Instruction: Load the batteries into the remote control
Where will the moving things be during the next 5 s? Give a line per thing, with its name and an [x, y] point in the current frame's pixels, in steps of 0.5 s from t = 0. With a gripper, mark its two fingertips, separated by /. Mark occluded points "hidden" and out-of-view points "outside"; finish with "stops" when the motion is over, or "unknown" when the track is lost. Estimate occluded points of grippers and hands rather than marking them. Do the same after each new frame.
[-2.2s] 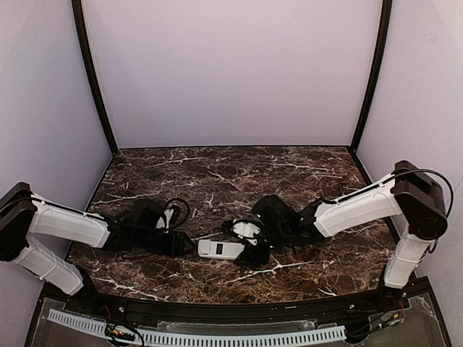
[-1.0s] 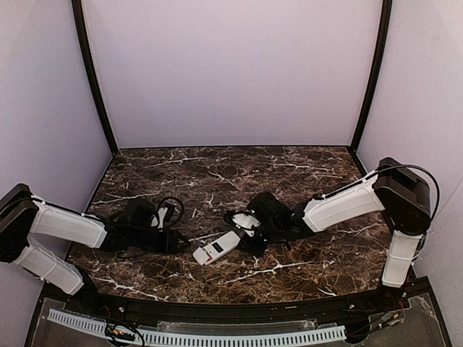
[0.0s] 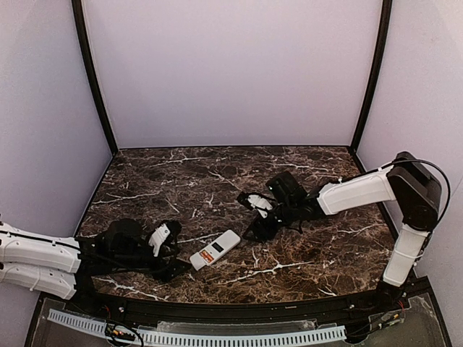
white battery cover: [198, 261] [198, 261] [200, 260] [200, 260] [200, 259] [200, 259] [201, 257] [204, 254] [204, 253] [202, 254] hidden
robot's left gripper: [180, 250]/[191, 266] [187, 254]/[195, 273] [195, 255]/[202, 273] [194, 252]/[204, 271] [192, 252]/[204, 270] [192, 255]/[204, 270] [193, 253]/[205, 268] [194, 255]/[204, 267] [205, 246]/[215, 259] [199, 249]/[209, 262] [203, 248]/[211, 260]
robot's right gripper: [244, 236]/[253, 224] [233, 224]/[242, 214] [234, 233]/[242, 223] [234, 233]/[242, 224] [233, 234]/[242, 225] stops

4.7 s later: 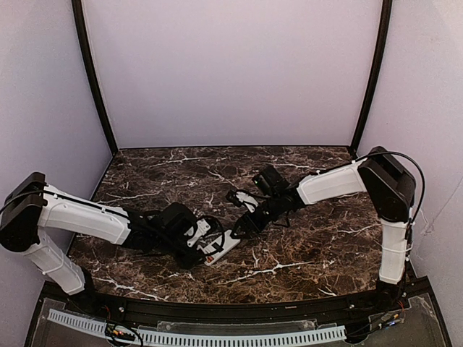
robot's right gripper: [232, 236]/[241, 227] [231, 237]/[240, 228] [231, 237]/[239, 229] [230, 237]/[239, 229] [237, 238]/[244, 232] [234, 242]/[240, 237] stops

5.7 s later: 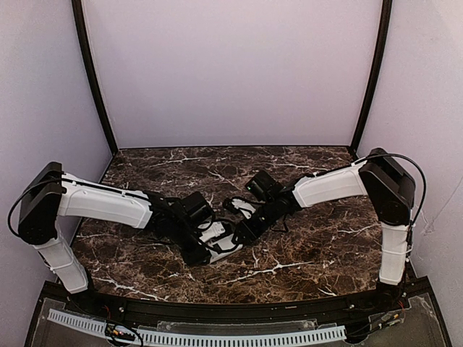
robot's left gripper: [200, 247]/[207, 263] [199, 245]/[208, 265] [196, 223]/[210, 251] [189, 222]/[201, 252] [187, 222]/[197, 253] [190, 231]/[196, 260] [193, 239]/[195, 267] [196, 249]/[195, 273] [201, 257]/[198, 278] [208, 258]/[206, 274] [214, 259]/[211, 274]
robot's right gripper: [234, 242]/[239, 237] [234, 242]/[240, 237] [234, 241]/[240, 235] [231, 240]/[240, 231] [240, 237]/[246, 232] [244, 253]/[248, 250] [240, 251]/[244, 248] [237, 246]/[241, 242] [233, 241]/[239, 236] [232, 235]/[238, 230] [232, 231]/[239, 226]

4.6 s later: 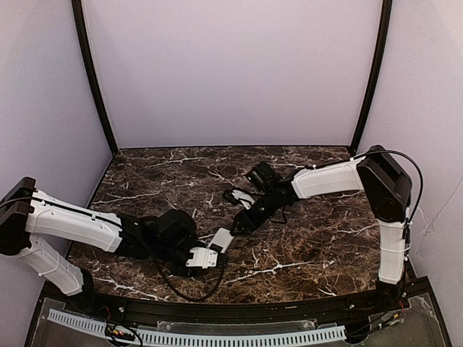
robot's right gripper: [232, 233]/[239, 228] [232, 231]/[239, 226] [232, 230]/[239, 225] [230, 227]/[237, 222] [237, 233]/[242, 229] [230, 247]/[235, 245] [222, 254]/[227, 253] [222, 257]/[226, 257] [222, 258]/[225, 258] [220, 259]/[224, 259] [218, 260]/[222, 260]

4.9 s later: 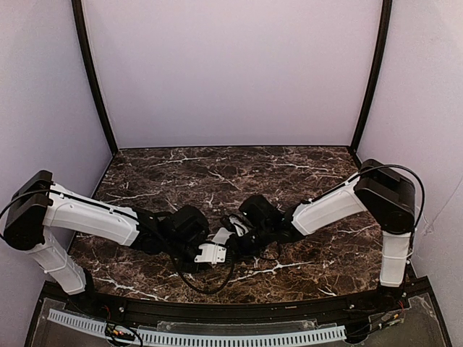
robot's left gripper: [212, 257]/[211, 268] [212, 258]/[211, 268] [211, 257]/[209, 270] [207, 257]/[204, 270] [206, 256]/[203, 269] [212, 256]/[210, 266] [213, 254]/[210, 266] [208, 240]/[206, 262] [187, 206]/[207, 233] [189, 239]/[212, 259] [195, 249]/[217, 267]
robot's right gripper: [219, 260]/[223, 260] [217, 260]/[222, 260] [217, 260]/[222, 259] [217, 259]/[223, 258] [220, 254]/[225, 254] [221, 253]/[227, 253] [223, 255]/[228, 255] [233, 236]/[242, 235] [234, 198]/[254, 194] [228, 212]/[240, 209] [223, 221]/[232, 219]

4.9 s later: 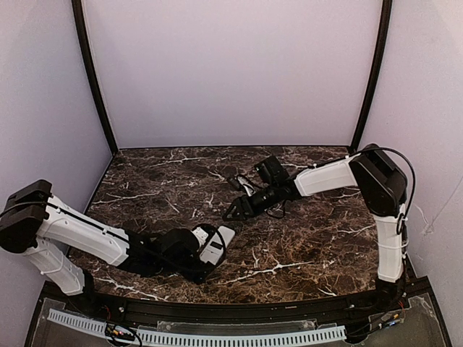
white battery cover: [210, 257] hidden hidden hidden [203, 270] [203, 269] [203, 267] [205, 265] [210, 261] stops
robot's left gripper: [193, 249]/[215, 267] [202, 249]/[220, 264] [205, 251]/[218, 264] [206, 248]/[221, 267] [192, 247]/[210, 268] [192, 257]/[208, 276] [195, 261]/[208, 276] [194, 260]/[204, 273] [205, 253]/[214, 267] stops
robot's right gripper: [224, 219]/[233, 216] [225, 230]/[233, 228] [232, 238]/[241, 236] [236, 235]/[246, 233] [235, 235]/[245, 233] [233, 235]/[243, 233] [233, 238]/[241, 236] [233, 239]/[241, 237] [236, 236]/[244, 234] stops

